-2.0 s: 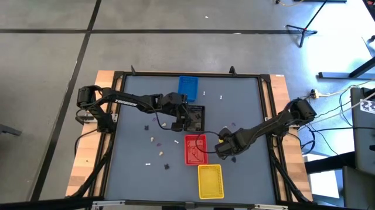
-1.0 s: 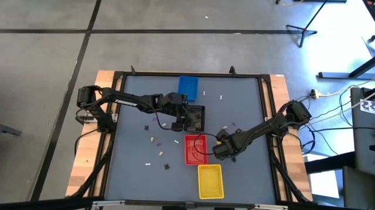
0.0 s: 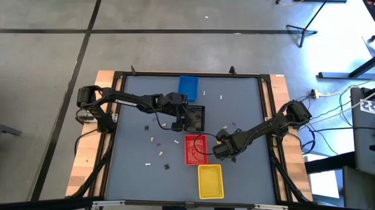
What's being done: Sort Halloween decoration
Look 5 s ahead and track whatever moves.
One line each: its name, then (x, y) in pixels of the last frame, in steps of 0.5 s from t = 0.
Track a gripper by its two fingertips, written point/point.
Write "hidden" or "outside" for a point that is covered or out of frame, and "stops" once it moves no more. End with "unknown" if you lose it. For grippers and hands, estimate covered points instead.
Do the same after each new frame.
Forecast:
robot's left gripper: (194, 112)/(193, 120) (195, 112)/(193, 120) (192, 108)/(191, 116) (177, 109)/(176, 117) (169, 113)/(168, 121) (154, 115)/(154, 123) (153, 115)/(154, 122) (154, 116)/(156, 122) (155, 116)/(156, 121) stops
robot's right gripper: (226, 144)/(226, 144) (225, 146)/(225, 145) (213, 144)/(213, 144) (202, 144)/(202, 143) (196, 146)/(196, 146) stops

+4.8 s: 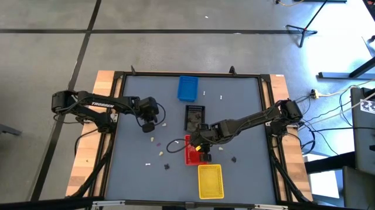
small purple bat: hidden hidden hidden hidden (180, 128) (185, 133) (190, 138) (193, 142) stops
robot's left gripper: (155, 119)/(155, 119) (155, 119)/(155, 119) (157, 122)/(157, 122) (168, 122)/(168, 122) (182, 128)/(182, 128) (192, 139)/(192, 139) (192, 142)/(192, 142) stops
robot's right gripper: (196, 148)/(196, 144) (196, 148)/(196, 144) (200, 146)/(200, 142) (205, 142)/(205, 137) (212, 123)/(213, 119) (214, 105)/(216, 102) (218, 95)/(220, 92) (221, 90)/(223, 87) (222, 89)/(224, 87) (219, 98)/(222, 96) (219, 101)/(222, 99)

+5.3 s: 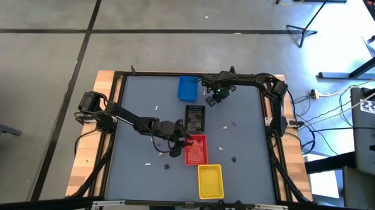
robot's left gripper: (193, 140)/(192, 145) (193, 140)/(192, 145) (193, 140)/(192, 145) (193, 140)/(192, 145) (193, 140)/(192, 145) (193, 140)/(192, 145) (193, 140)/(192, 145) (193, 140)/(192, 145) (194, 132)/(193, 137) (186, 113)/(186, 118) (173, 101)/(174, 105)
robot's right gripper: (219, 100)/(222, 99) (220, 99)/(223, 98) (218, 99)/(221, 98) (219, 98)/(222, 97) (219, 99)/(222, 99) (219, 100)/(222, 99) (220, 100)/(221, 100) (220, 101)/(221, 100) (218, 96)/(219, 95) (209, 87)/(210, 87) (189, 87)/(190, 87)

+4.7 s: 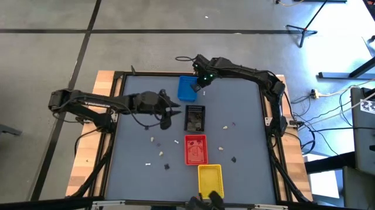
robot's left gripper: (180, 106)/(181, 111) (167, 98)/(169, 103) (154, 100)/(157, 103) (153, 105)/(156, 108) (154, 105)/(157, 108) (154, 105)/(157, 107) (156, 107)/(159, 109) stops
robot's right gripper: (199, 86)/(199, 86) (187, 88)/(188, 87) stops

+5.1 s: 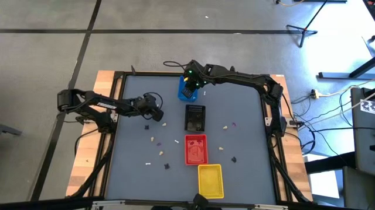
small white bone: (157, 107) (157, 107) (157, 106) (161, 101) (171, 89) (179, 87) (184, 88) hidden hidden hidden hidden
robot's left gripper: (157, 109)/(158, 109) (158, 109)/(158, 109) (158, 108)/(158, 108) (160, 104)/(160, 105) (172, 89)/(172, 89) (184, 88)/(184, 88) stops
robot's right gripper: (186, 88)/(188, 85) (188, 89)/(190, 86) (190, 85)/(192, 81) (190, 85)/(192, 81) (194, 84)/(196, 81) (205, 85)/(206, 81) (211, 86)/(213, 83) (206, 90)/(209, 87) (204, 93)/(207, 91) (204, 93)/(208, 91) (201, 94)/(205, 93)

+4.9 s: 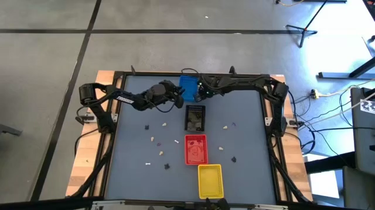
robot's left gripper: (183, 88)/(185, 90) (183, 88)/(185, 90) (183, 87)/(185, 90) (183, 87)/(185, 89) (183, 87)/(185, 90) (183, 87)/(185, 90) (183, 87)/(185, 90) (184, 88)/(186, 90) (181, 89)/(183, 92) (169, 104)/(170, 106) (162, 123)/(163, 126)
robot's right gripper: (201, 95)/(205, 93) (203, 93)/(206, 92) (203, 94)/(206, 93) (203, 96)/(206, 94) (203, 96)/(206, 95) (204, 95)/(205, 95) (206, 92)/(207, 91) (199, 91)/(200, 91) (198, 88)/(199, 87) (188, 89)/(188, 89) (187, 90)/(188, 88)

